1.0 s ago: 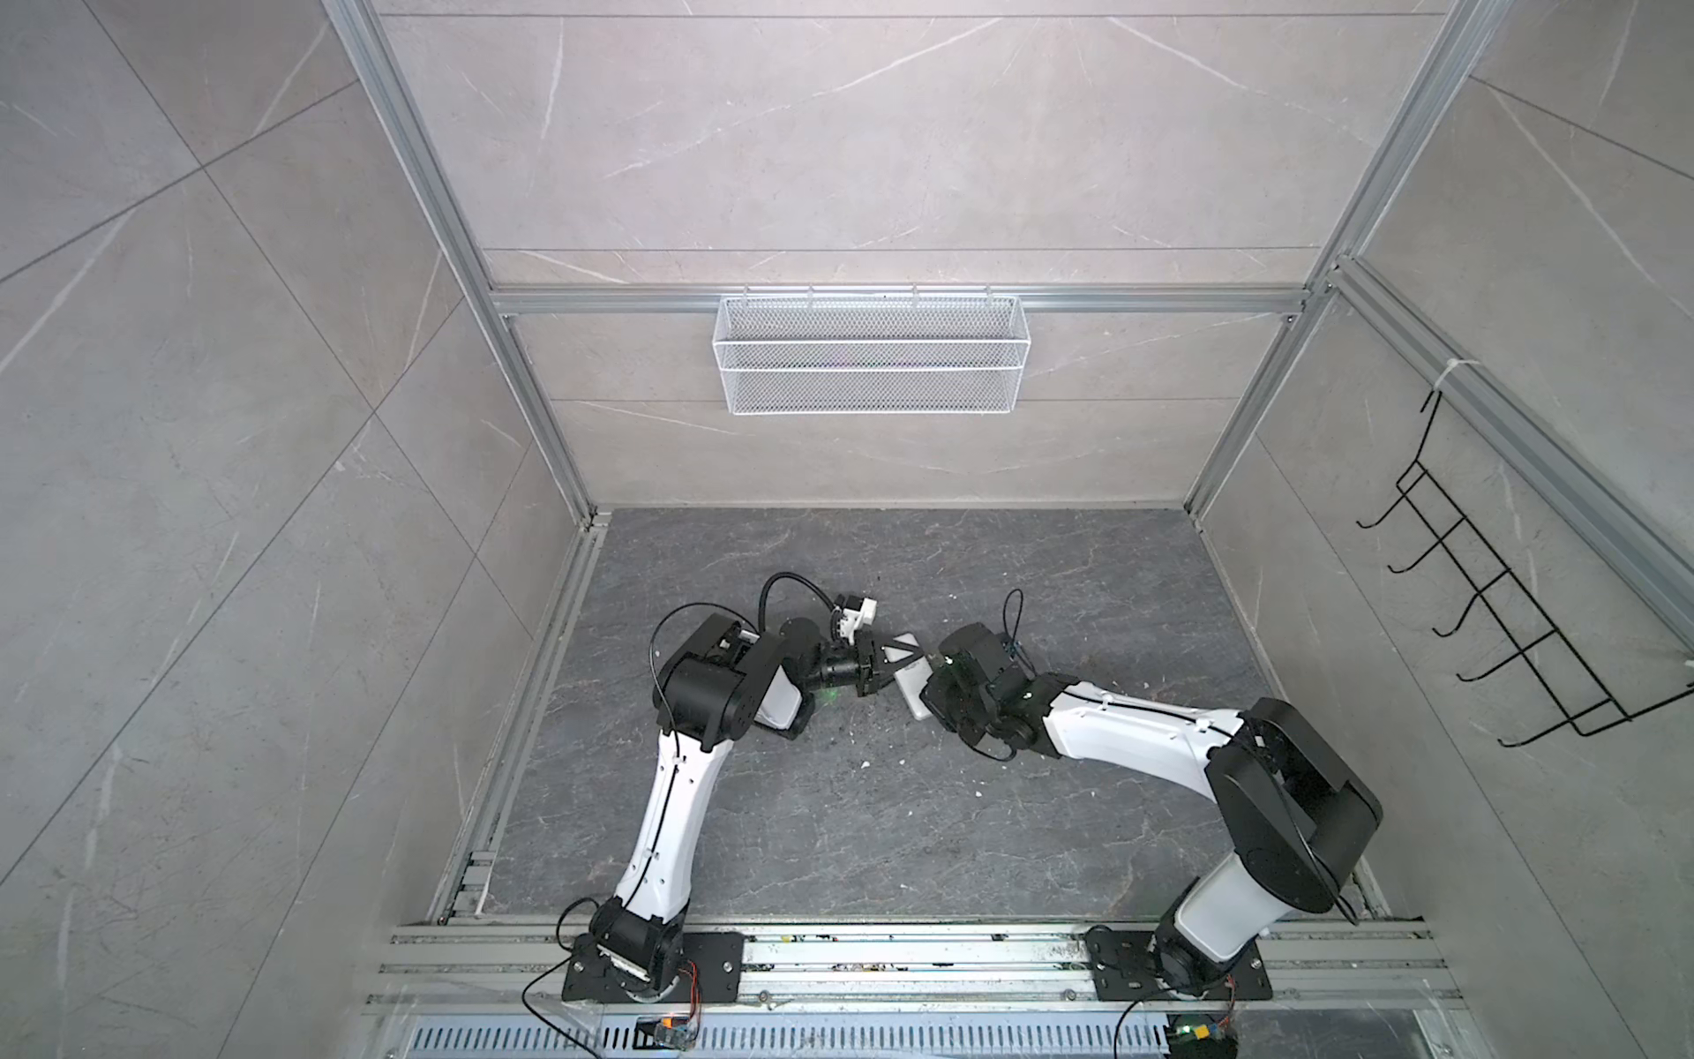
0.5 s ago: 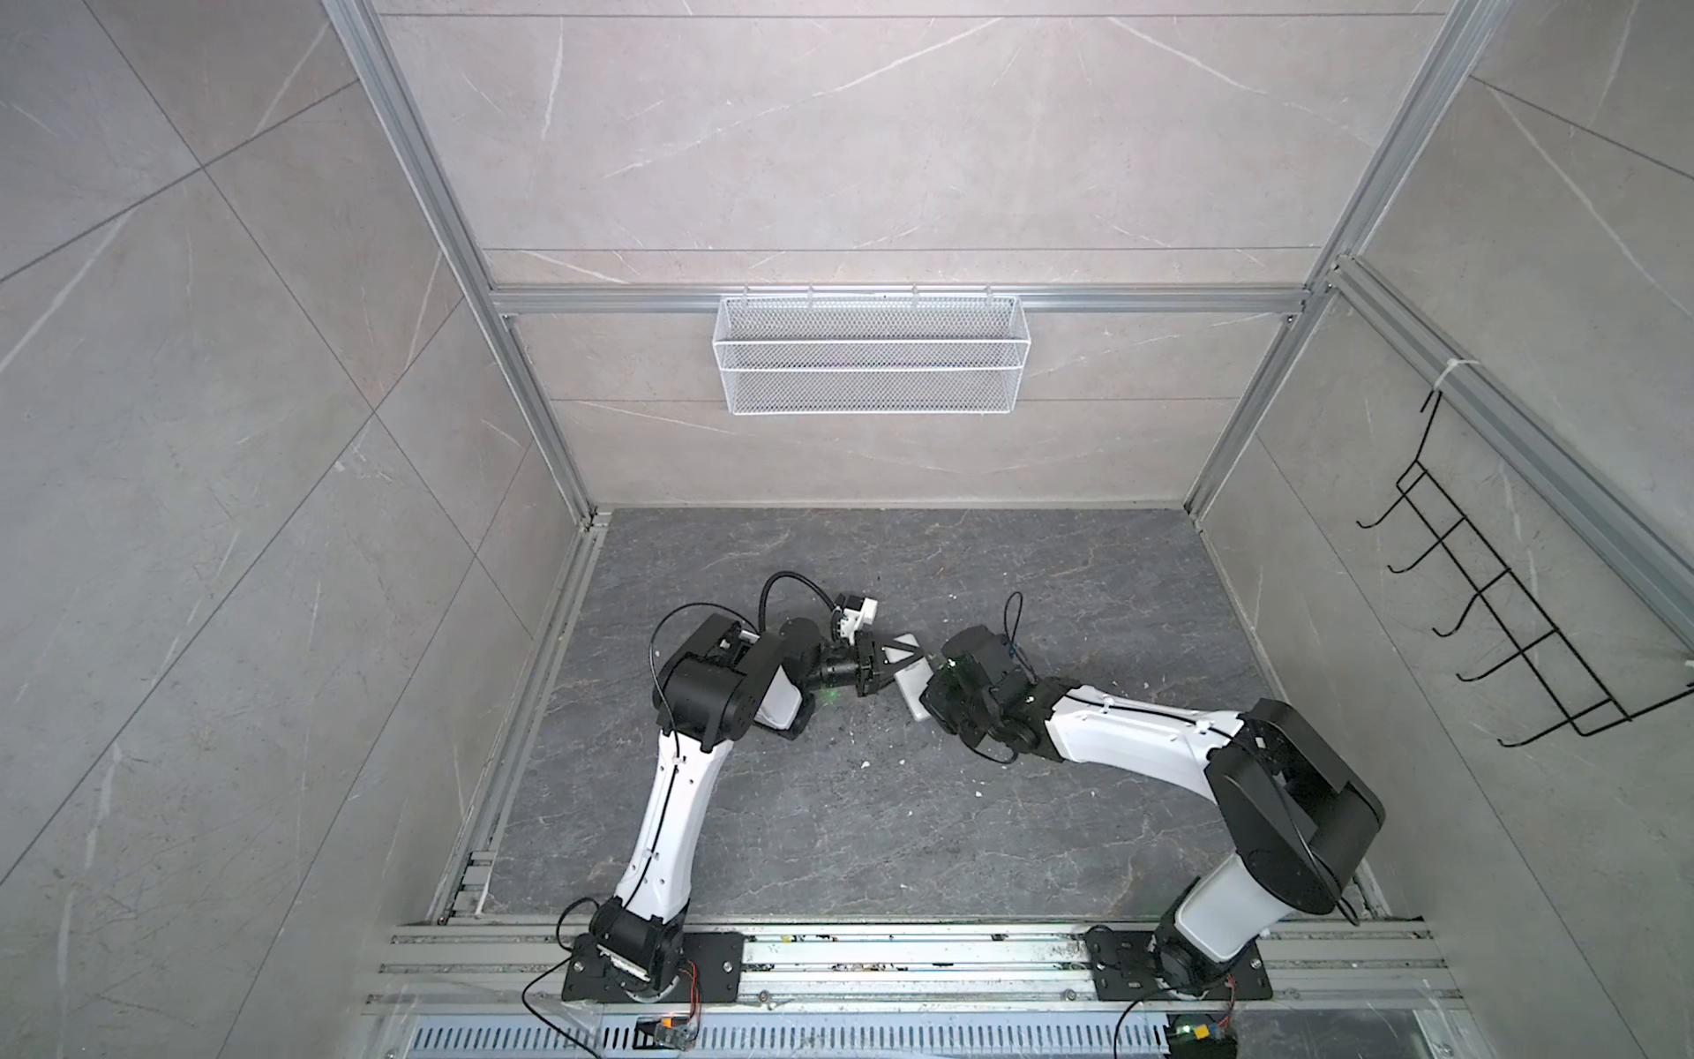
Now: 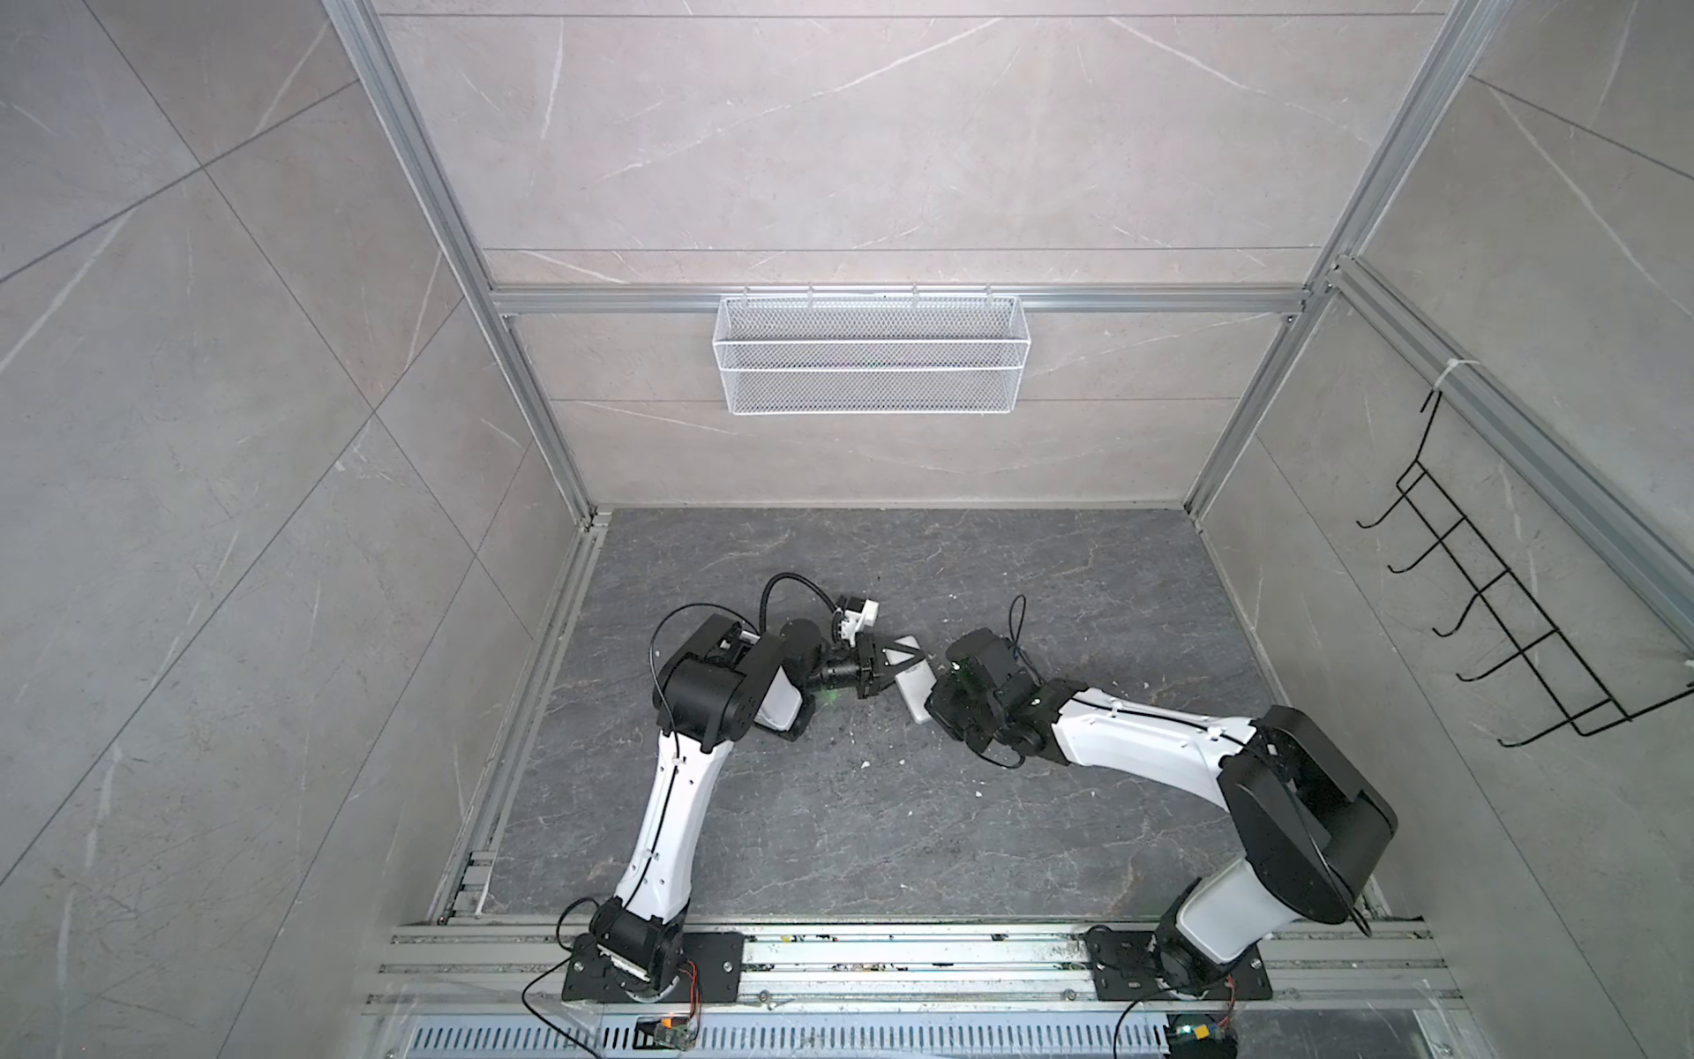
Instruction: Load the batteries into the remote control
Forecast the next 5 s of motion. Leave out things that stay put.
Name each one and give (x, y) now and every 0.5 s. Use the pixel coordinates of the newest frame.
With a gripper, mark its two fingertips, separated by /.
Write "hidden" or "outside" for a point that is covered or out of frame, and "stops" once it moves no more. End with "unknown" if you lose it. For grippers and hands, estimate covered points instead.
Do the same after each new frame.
white remote control: (911, 678) (909, 679) (908, 680) (905, 683) (903, 683) (900, 683) (902, 658) (904, 634) (906, 614) stops
robot's left gripper: (923, 663)/(924, 659) (922, 665)/(923, 660) (920, 667)/(921, 660) (917, 669)/(918, 662) (916, 667)/(917, 660) (908, 668)/(910, 650) (858, 643)/(869, 615) (876, 617)/(884, 592) (883, 605)/(886, 578) (886, 606)/(887, 577) (894, 596)/(895, 569)
robot's right gripper: (927, 703)/(933, 709) (909, 684)/(954, 701) (897, 694)/(948, 678) (894, 709)/(939, 691) (893, 702)/(929, 688) (896, 699)/(926, 689) (916, 685)/(941, 695) (895, 629)/(904, 648) stops

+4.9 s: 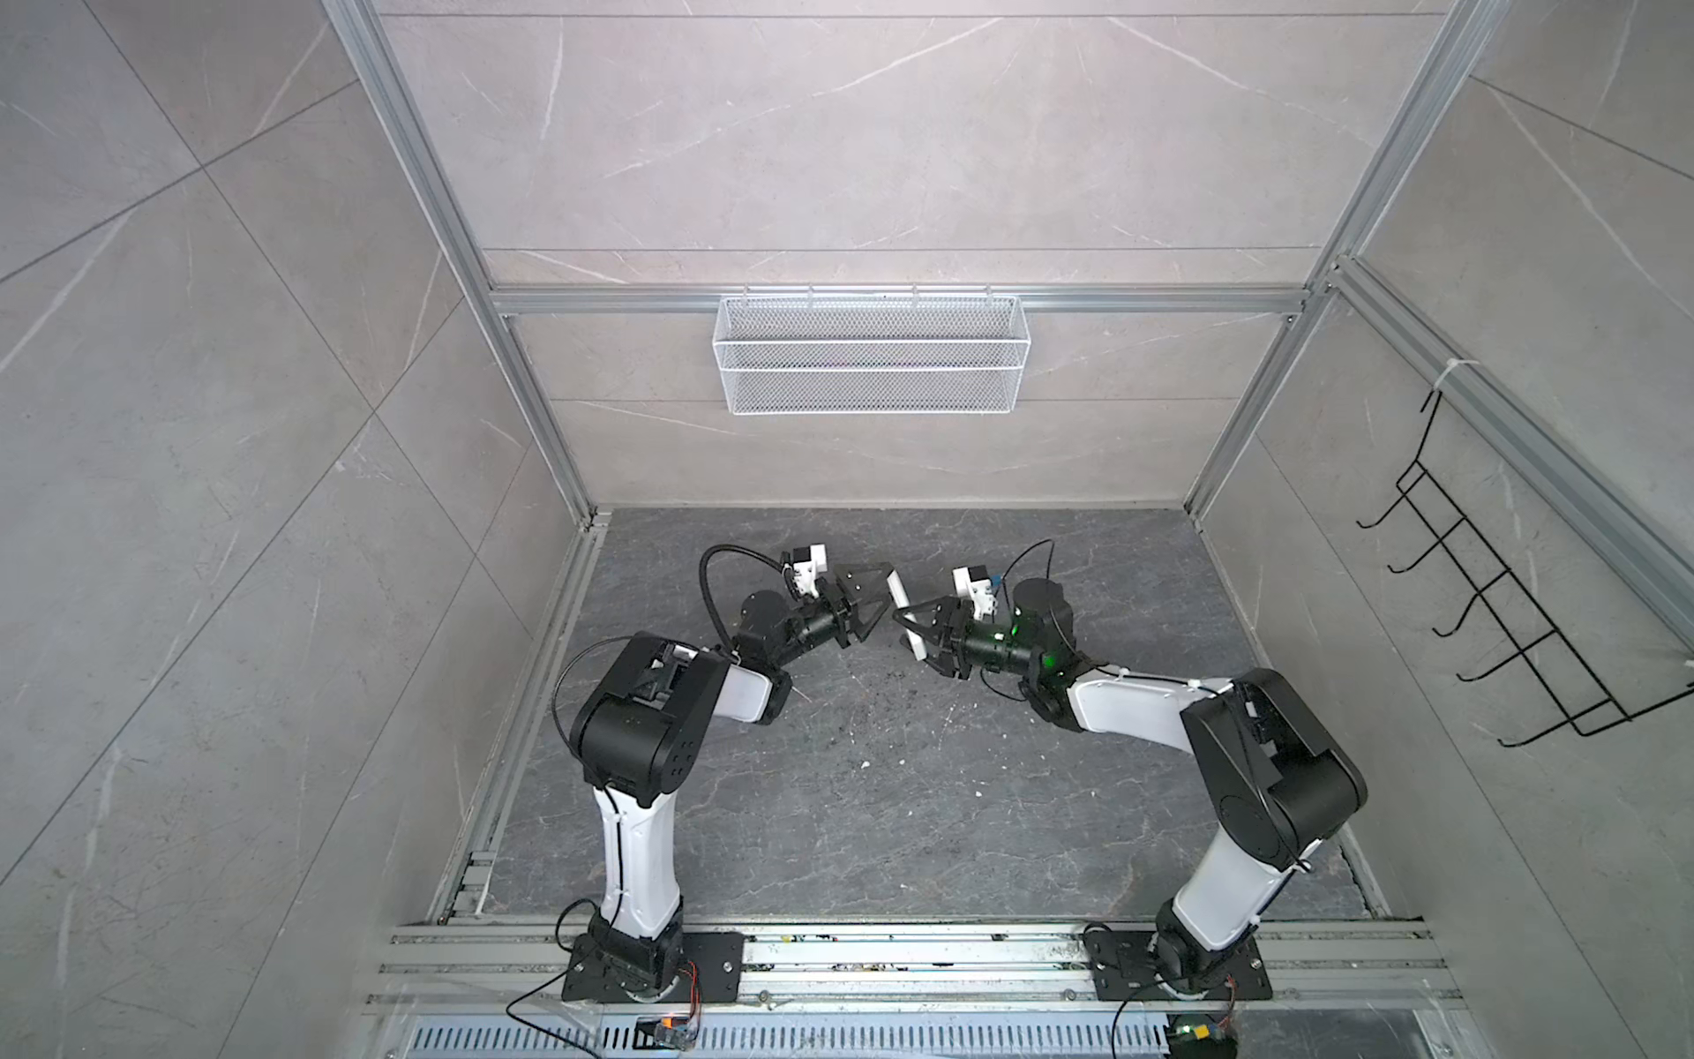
white remote control: (908, 614) (905, 617) (900, 614) (895, 612) (879, 627) (850, 657) (822, 674) stops
robot's left gripper: (893, 597)/(893, 569) (895, 599)/(895, 570) (898, 601)/(898, 571) (899, 596)/(898, 575) (879, 607)/(880, 587) (839, 640)/(863, 624) (807, 653)/(840, 650) (784, 663)/(840, 661) (743, 624)/(809, 621) (672, 670)/(737, 680) (637, 684)/(704, 680)
robot's right gripper: (894, 617)/(900, 637) (893, 620)/(900, 640) (886, 615)/(894, 634) (883, 615)/(890, 635) (888, 635)/(907, 662) (928, 701)/(963, 717) (934, 710)/(970, 725) (936, 714)/(973, 730) (1032, 619)/(1101, 631) (1086, 658)/(1155, 668) (1071, 656)/(1136, 660)

